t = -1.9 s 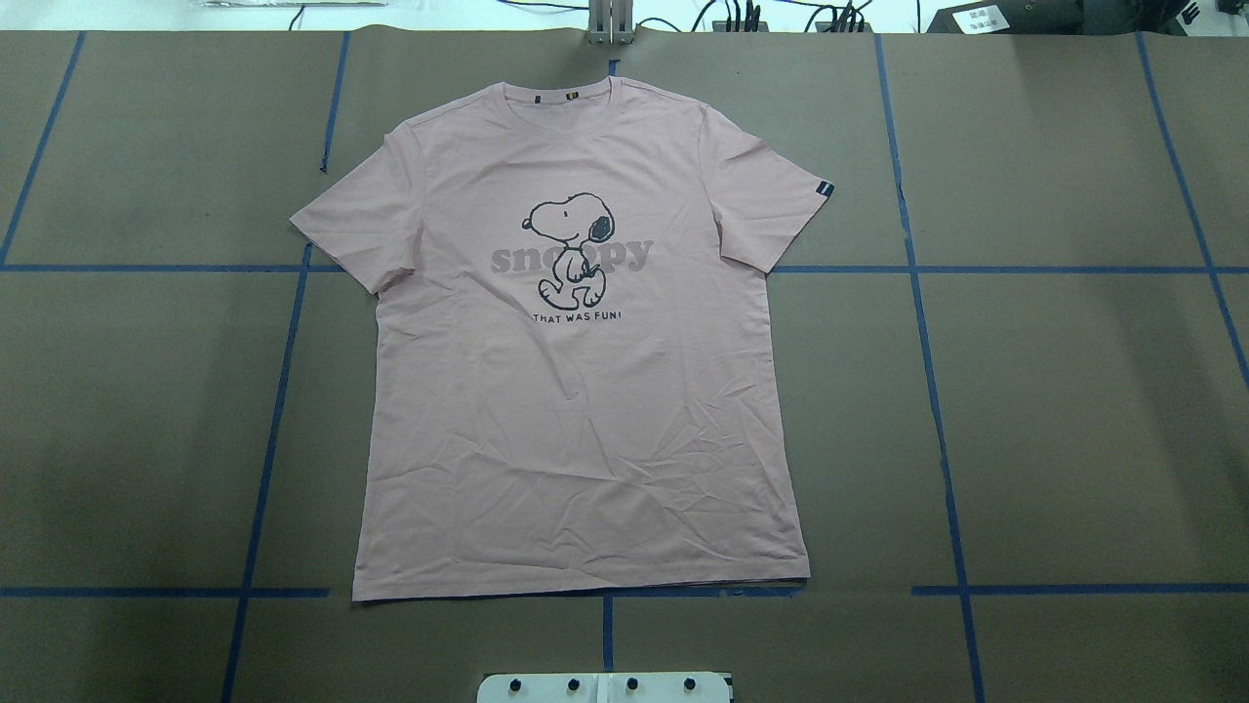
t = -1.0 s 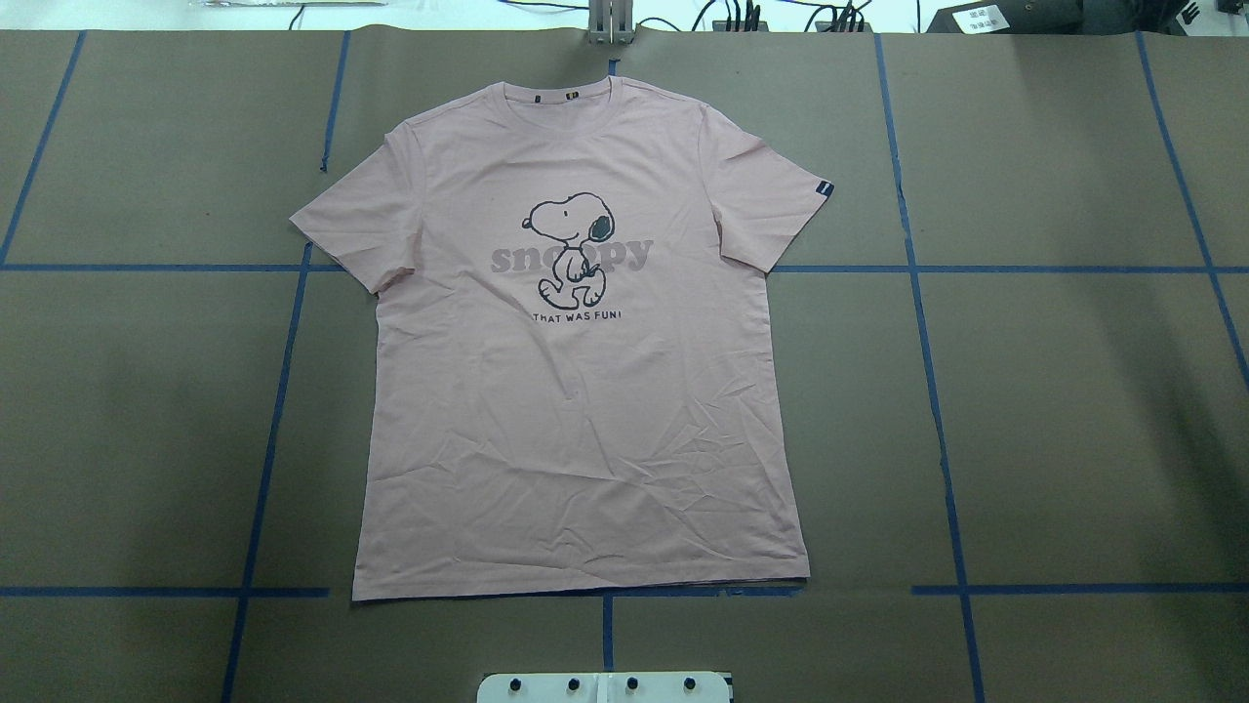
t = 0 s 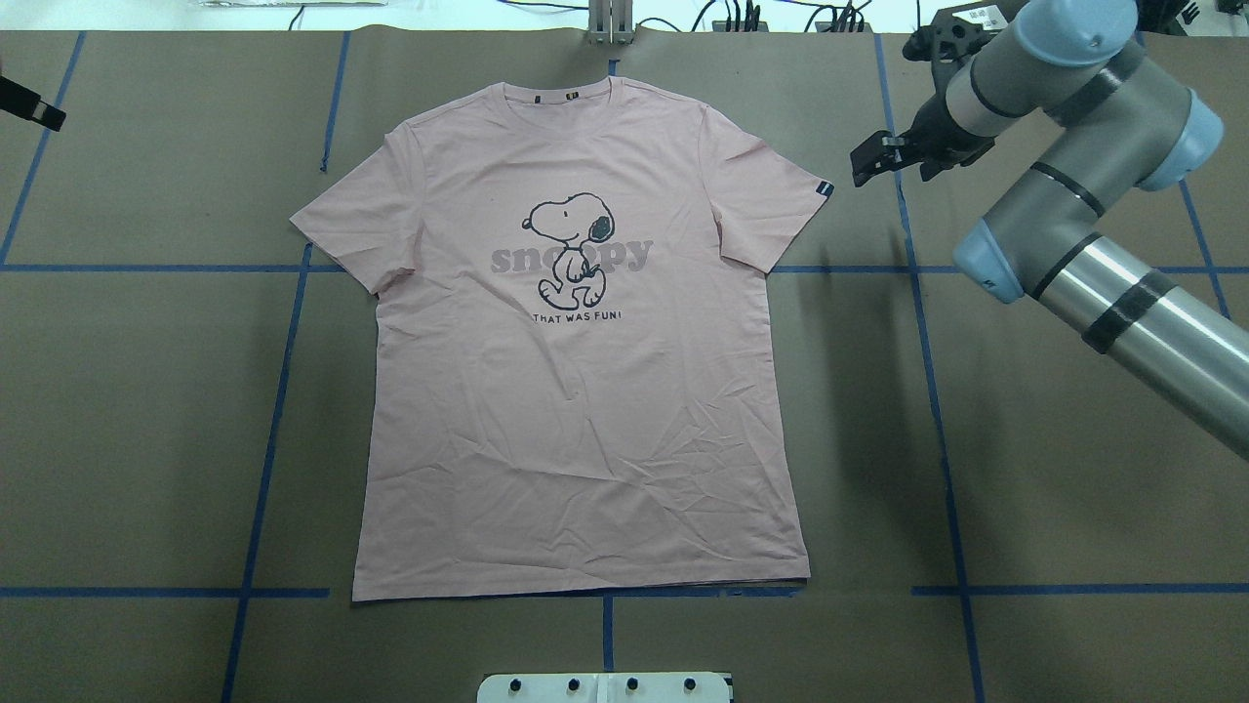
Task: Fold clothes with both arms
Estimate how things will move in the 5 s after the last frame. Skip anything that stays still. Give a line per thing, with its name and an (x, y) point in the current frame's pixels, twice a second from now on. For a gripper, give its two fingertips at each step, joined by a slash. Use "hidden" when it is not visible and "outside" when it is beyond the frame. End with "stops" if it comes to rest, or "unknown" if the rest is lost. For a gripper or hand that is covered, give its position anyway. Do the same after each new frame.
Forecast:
robot's left gripper: outside/(58, 121) (49, 107)/(111, 123) (52, 106)/(114, 121) (53, 106)/(115, 121) (53, 106)/(115, 120) (53, 106)/(115, 120) (52, 106)/(114, 120) (53, 106)/(115, 119) (91, 105)/(154, 116) (213, 149)/(280, 150) (267, 204)/(333, 200)
robot's right gripper: (860, 180)/(921, 175) (805, 180)/(865, 174) (803, 188)/(859, 183) (793, 195)/(843, 189) (806, 197)/(823, 195) (793, 167)/(794, 167) (703, 152)/(704, 152) (648, 163)/(651, 163) (606, 160)/(653, 157) (624, 167)/(693, 171) (730, 161)/(801, 158)

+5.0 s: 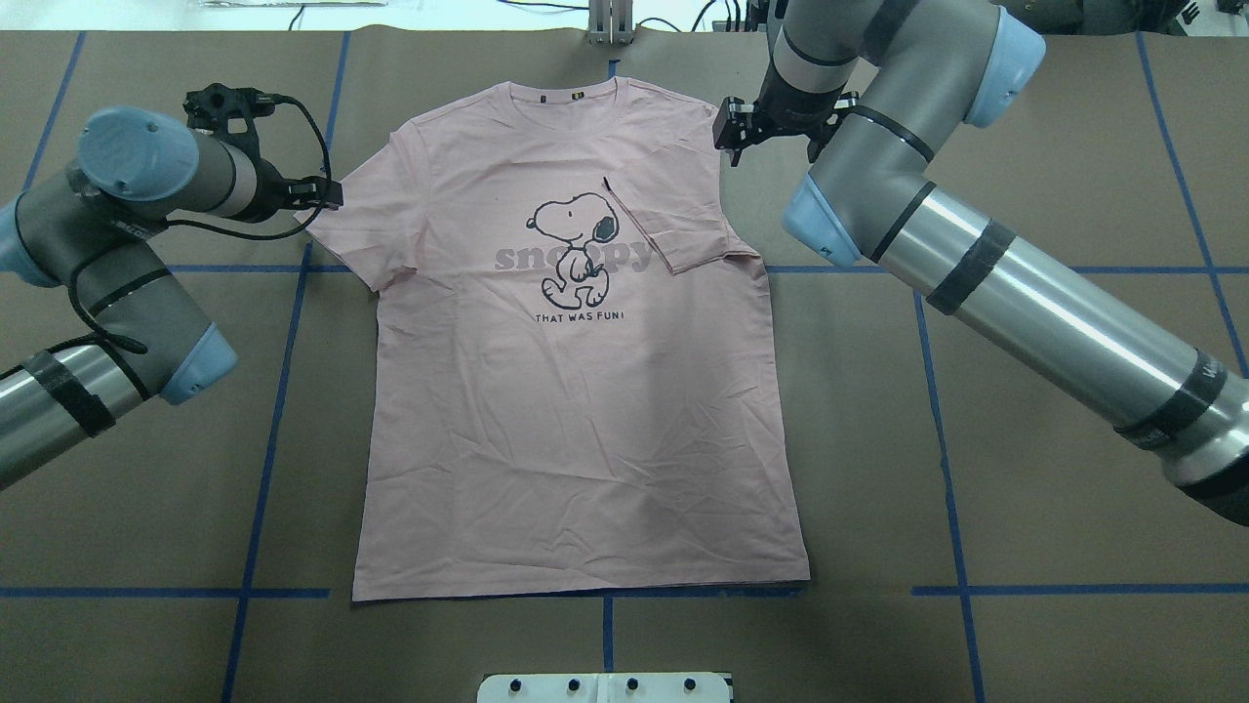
robot's left gripper: (268, 205)/(334, 201) (274, 217)/(336, 214) (283, 219)/(332, 216) (310, 216)/(315, 216) (355, 197)/(357, 197) (471, 178)/(472, 178) (498, 192)/(500, 191) (502, 189)/(537, 174) (466, 225)/(530, 198) (411, 314)/(482, 293) (375, 338)/(448, 318)
robot's right gripper: (732, 161)/(802, 158) (743, 164)/(813, 160) (741, 166)/(812, 162) (741, 167)/(811, 163) (740, 168)/(810, 164) (739, 168)/(810, 164) (740, 172)/(811, 168) (733, 185)/(803, 184) (729, 278)/(800, 285) (742, 434)/(818, 444) (748, 532)/(825, 542)

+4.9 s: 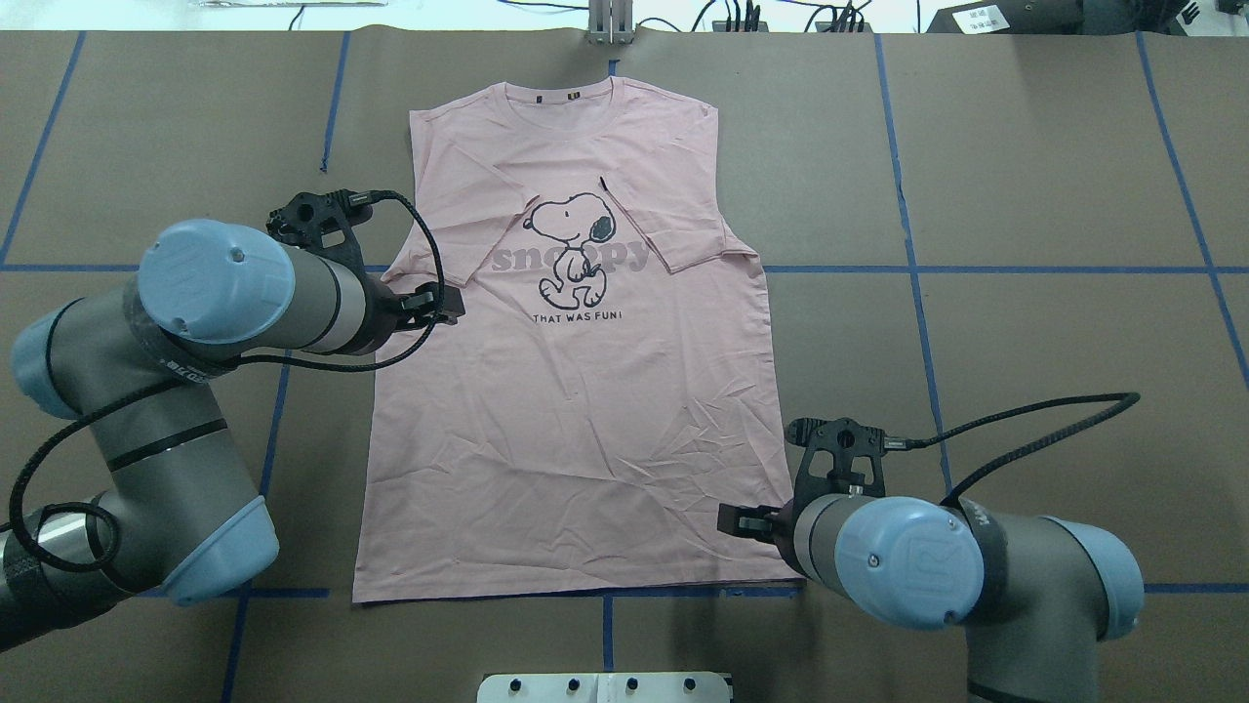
robot's left gripper: (378, 337)/(451, 316) (374, 339)/(447, 319) (374, 339)/(448, 319) (374, 339)/(448, 319) (375, 339)/(448, 319) (336, 355)/(410, 333) (307, 469)/(380, 439) (322, 560)/(394, 525) (322, 589)/(396, 555) (329, 594)/(395, 565) (348, 588)/(383, 572)
robot's right gripper: (741, 520)/(819, 531) (760, 546)/(836, 554) (760, 554)/(835, 562) (767, 559)/(825, 565) (793, 561)/(796, 562) (786, 556)/(787, 556) (779, 554)/(781, 554) stops

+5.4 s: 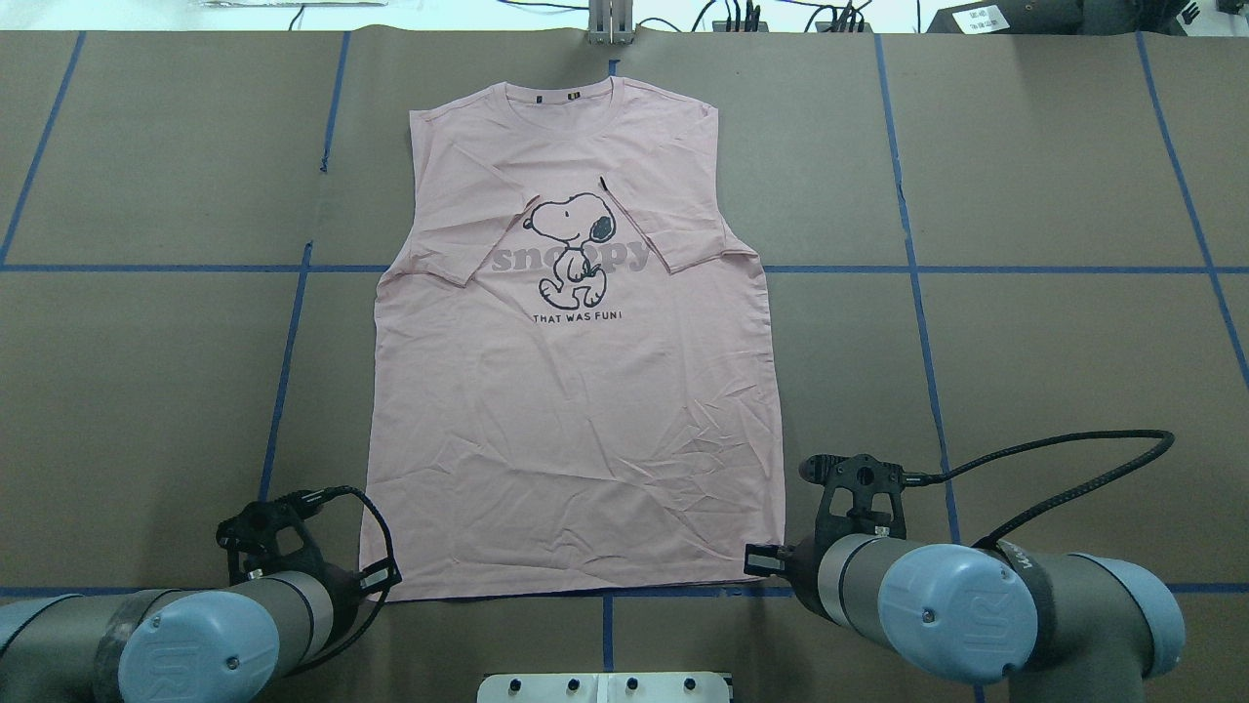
pink Snoopy T-shirt: (574, 353) (584, 395) (593, 429) (592, 401) (591, 373) (591, 331) (591, 308) (592, 294) stops
robot's left gripper: (368, 580)/(369, 579) (359, 584)/(360, 584) (343, 639)/(344, 639) (333, 677)/(334, 677) (343, 499)/(344, 498) (352, 290)/(353, 290) (371, 213)/(372, 213) (379, 197)/(380, 197) (389, 194)/(391, 194) (397, 191)/(401, 190) (375, 191)/(426, 182)
robot's right gripper: (776, 555)/(777, 555) (790, 565)/(792, 565) (833, 661)/(835, 661) (847, 646)/(849, 646) (806, 451)/(808, 451) (793, 253)/(794, 253) (783, 175)/(784, 175) (770, 150)/(772, 150) (766, 146)/(767, 147) (747, 155)/(764, 155) (725, 183)/(788, 187)

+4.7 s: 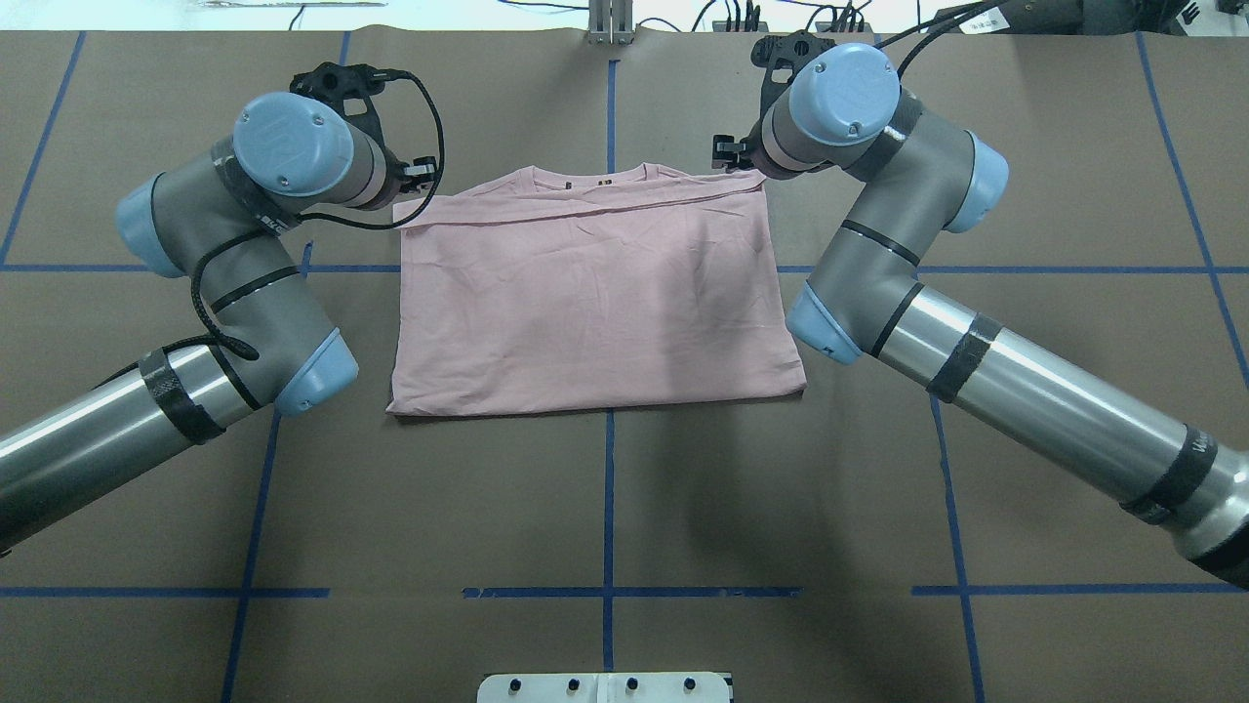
pink Snoopy T-shirt: (593, 295) (593, 295) (593, 295) (593, 295) (593, 295) (593, 295) (611, 310) (668, 364) (715, 441) (733, 473) (732, 474)
robot's left gripper: (385, 191)/(415, 186) (370, 187)/(441, 174) (372, 179)/(447, 163) (377, 181)/(452, 162) (380, 181)/(455, 161) (379, 181)/(454, 161) (380, 180)/(456, 159) (385, 181)/(461, 159) (389, 206)/(465, 183) (420, 273)/(494, 248) (462, 438)/(525, 401)
robot's right gripper: (732, 167)/(775, 169) (734, 218)/(803, 223) (747, 327)/(819, 338) (752, 375)/(823, 384) (760, 377)/(827, 384) (779, 379)/(802, 382) (803, 389)/(804, 389) (854, 521)/(855, 521) outside (799, 653)/(873, 654) (779, 505)/(862, 520)

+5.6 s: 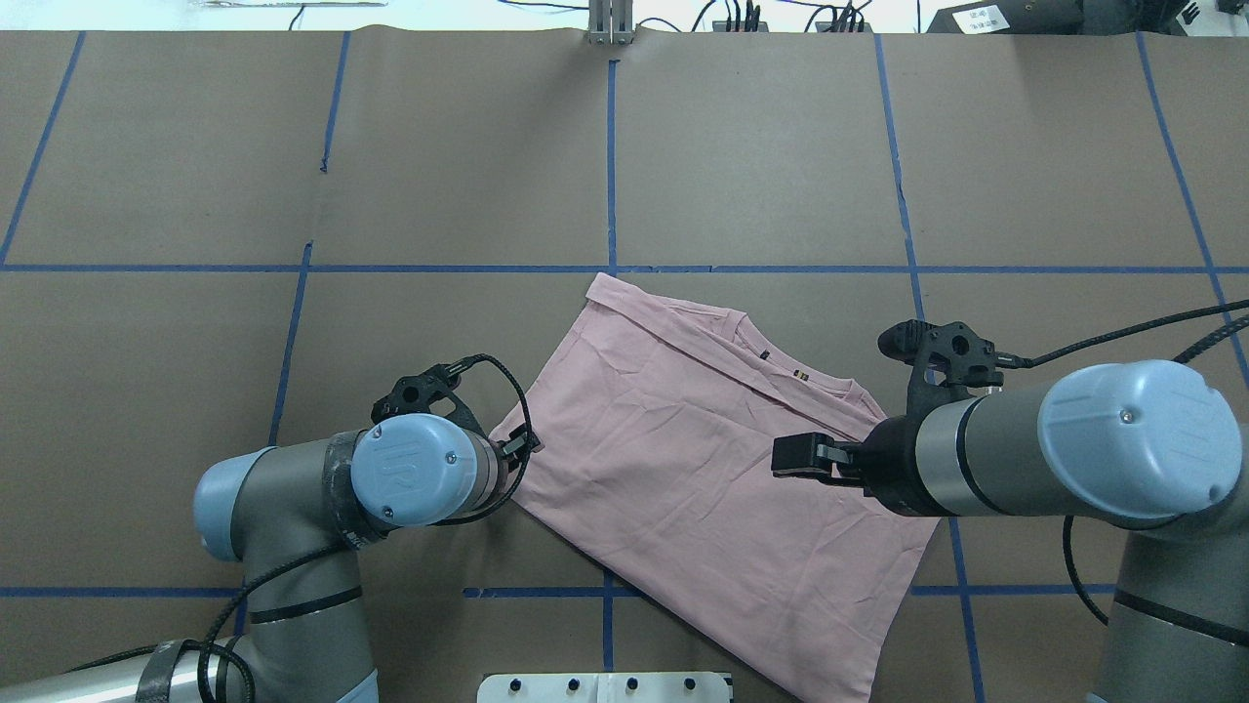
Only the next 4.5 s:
pink Snoopy T-shirt: (730, 475) (730, 475) (730, 475) (713, 457) (692, 435) (664, 399) (641, 360) (633, 350) stops
robot's left gripper: (465, 491)/(523, 454) (466, 474)/(512, 445) (487, 449)/(488, 448) (472, 389)/(473, 388) (479, 295)/(480, 294) (500, 221)/(501, 221) (522, 165)/(523, 165) (519, 153)/(525, 151) (499, 162)/(560, 142) (469, 263)/(530, 232)
robot's right gripper: (778, 468)/(860, 485) (779, 463)/(861, 482) (779, 463)/(861, 481) (781, 463)/(862, 481) (786, 458)/(867, 476) (790, 451)/(871, 470) stops

